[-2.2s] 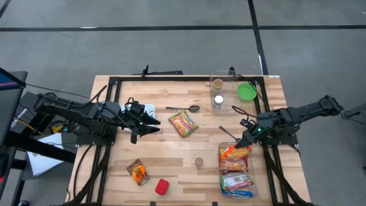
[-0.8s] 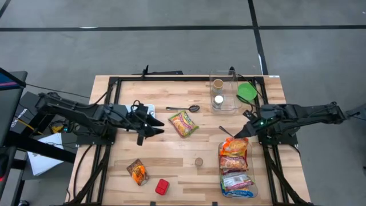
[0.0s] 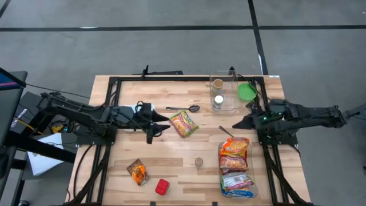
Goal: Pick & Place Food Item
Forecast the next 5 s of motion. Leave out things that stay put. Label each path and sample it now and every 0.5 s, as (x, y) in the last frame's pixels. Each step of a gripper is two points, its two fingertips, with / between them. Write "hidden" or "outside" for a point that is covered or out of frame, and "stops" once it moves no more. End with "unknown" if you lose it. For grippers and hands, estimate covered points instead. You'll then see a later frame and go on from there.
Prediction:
green and pink noodle packet: (183, 124) (183, 124) (183, 124) (183, 124) (183, 124) (185, 126) (190, 124) (193, 121) (195, 127) (196, 130) (195, 132)
robot's left gripper: (170, 119)/(171, 125) (177, 112)/(182, 119) (176, 110)/(181, 114) (177, 116)/(181, 120) (177, 117)/(180, 120) (181, 120)/(181, 120) (187, 120)/(187, 120) (191, 119)/(191, 119) (196, 123)/(196, 123) stops
robot's right gripper: (232, 128)/(232, 127) (238, 113)/(236, 113) (240, 109)/(238, 109) (240, 110)/(238, 109) (240, 111)/(238, 111) (240, 111)/(238, 111) (235, 113)/(234, 112) (222, 113)/(222, 110) (209, 113)/(212, 108) (203, 115)/(206, 110) (206, 119)/(206, 114)

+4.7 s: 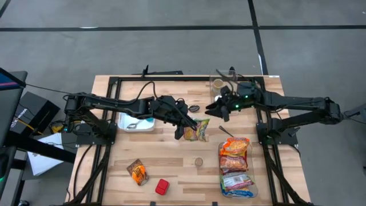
green and pink noodle packet: (196, 130) (195, 134) (196, 133) (196, 133) (196, 133) (196, 133) (196, 133) (196, 133) (199, 134) (204, 136) (204, 136)
orange noodle packet: (234, 146) (234, 146) (234, 146) (234, 146) (234, 146) (233, 146) (229, 143) (228, 141) (230, 144) (233, 146) (233, 146)
clear bin of food packets: (237, 170) (237, 170) (237, 170) (237, 170) (237, 170) (236, 169) (233, 165) (233, 164) (235, 166) (238, 169) (238, 170)
robot's left gripper: (197, 125)/(197, 125) (198, 124)/(198, 124) (197, 124)/(197, 124) (193, 126)/(193, 126) (164, 127)/(164, 129) (153, 119)/(154, 125) (152, 119)/(153, 124) (153, 118)/(154, 124) (155, 118)/(156, 123) stops
robot's right gripper: (205, 113)/(206, 109) (205, 123)/(205, 117) (205, 125)/(205, 120) (205, 125)/(205, 120) (206, 135)/(203, 126) (198, 147)/(192, 140) (195, 144)/(190, 138) (189, 137)/(188, 134) (193, 129)/(193, 129) (202, 133)/(202, 132) (197, 136)/(196, 134)

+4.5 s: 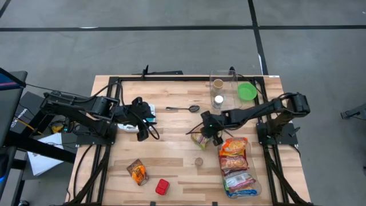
green and pink noodle packet: (204, 136) (204, 136) (204, 135) (203, 135) (203, 133) (204, 135) (222, 152) (240, 170) (249, 175) (248, 169) (245, 166)
robot's right gripper: (202, 133)/(202, 132) (197, 136)/(196, 134) (192, 140)/(189, 133) (193, 139)/(192, 136) (192, 135)/(192, 135) (199, 133)/(199, 133) (220, 151)/(220, 151) (233, 166)/(233, 166) (248, 166)/(248, 166) (250, 159)/(250, 159) (240, 157)/(240, 157)

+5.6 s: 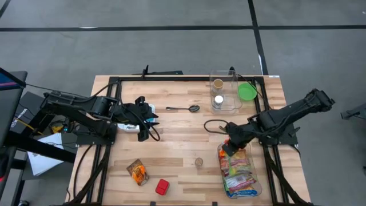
robot's left gripper: (158, 117)/(159, 123) (159, 117)/(159, 123) (160, 122)/(160, 128) (144, 141)/(142, 151) (149, 163)/(144, 172) (149, 176)/(145, 184) (149, 176)/(146, 184) (148, 176)/(145, 184) (145, 175)/(143, 181) (145, 176)/(144, 177) (155, 161)/(155, 162)
robot's right gripper: (227, 151)/(228, 151) (222, 147)/(225, 144) (226, 132)/(225, 129) (236, 129)/(234, 125) (239, 127)/(236, 123) (238, 127)/(236, 124) (239, 128)/(236, 125) (239, 130)/(236, 126) (238, 130)/(236, 126) (238, 128)/(236, 125) (236, 125)/(235, 122)

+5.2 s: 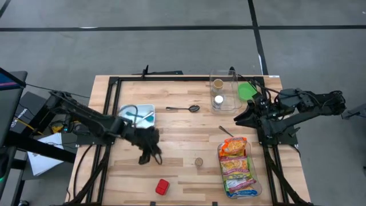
robot's left gripper: (161, 152)/(161, 153) (175, 121)/(174, 121) (163, 104)/(162, 104) (163, 106)/(162, 107) (163, 106)/(162, 107) (164, 105)/(163, 106) (166, 104)/(165, 105) (163, 103)/(162, 104) (164, 103)/(163, 104) (164, 103)/(163, 104) (166, 97)/(157, 105)
robot's right gripper: (236, 124)/(234, 120) (223, 114)/(222, 110) (199, 102)/(197, 99) (187, 105)/(183, 104) (178, 108)/(173, 106) (177, 107)/(173, 106) (180, 103)/(175, 102) (178, 105)/(174, 103) (177, 105)/(173, 103) (176, 106)/(176, 106) (176, 106)/(176, 106)

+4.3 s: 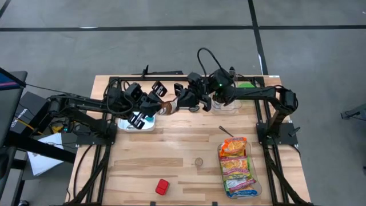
brown and orange snack pouch: (168, 107) (169, 107) (169, 107) (170, 113) (190, 112) (217, 89) (232, 79) (233, 77) (231, 84) (231, 88) (230, 90)
robot's left gripper: (164, 103)/(163, 104) (170, 97)/(166, 102) (154, 93)/(142, 105) (124, 84)/(116, 98) (134, 90)/(128, 100) (136, 89)/(132, 97) (146, 91)/(143, 97) (150, 91)/(147, 97) stops
robot's right gripper: (176, 105)/(175, 105) (176, 106)/(176, 106) (177, 107)/(177, 107) (176, 110)/(176, 110) (189, 119)/(189, 119) (217, 92)/(217, 92) (233, 77)/(233, 77) (235, 76)/(235, 76) (234, 84)/(234, 84) (232, 89)/(232, 89) (232, 93)/(232, 93)

